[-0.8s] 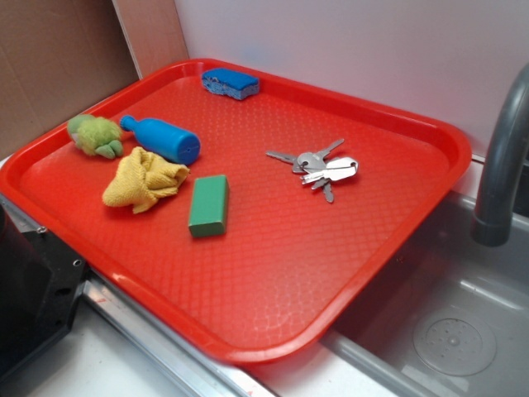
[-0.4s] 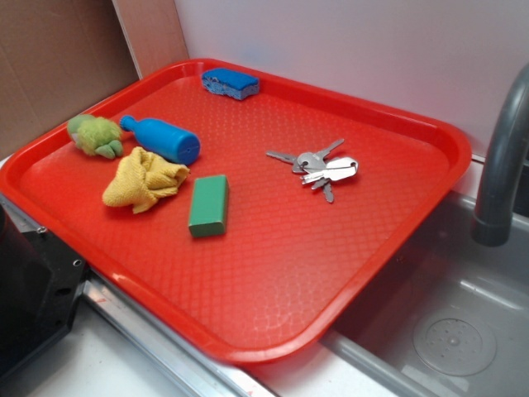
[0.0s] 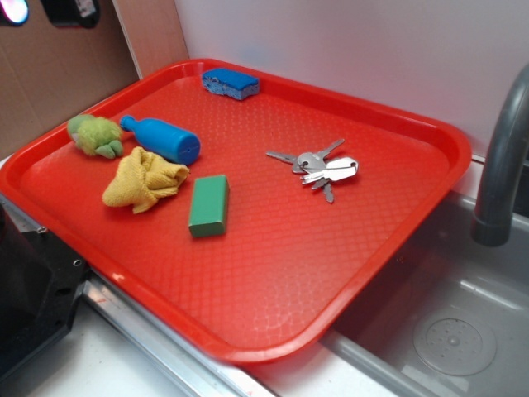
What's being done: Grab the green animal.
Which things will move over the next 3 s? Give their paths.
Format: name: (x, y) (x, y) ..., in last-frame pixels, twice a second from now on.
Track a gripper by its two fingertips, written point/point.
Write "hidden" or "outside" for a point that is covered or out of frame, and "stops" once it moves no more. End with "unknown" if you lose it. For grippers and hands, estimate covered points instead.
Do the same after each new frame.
green plush animal: (96, 136) (96, 136) (96, 136) (86, 141) (83, 141) (98, 83) (132, 1)
blue plastic bottle: (164, 140) (164, 140) (164, 140) (168, 135) (169, 128) (176, 125) (177, 124)
black robot gripper: (14, 24)/(66, 25) (30, 69)/(87, 55) (55, 109)/(111, 86) (57, 139)/(109, 121) (64, 153)/(107, 138) (80, 88)/(119, 86) outside

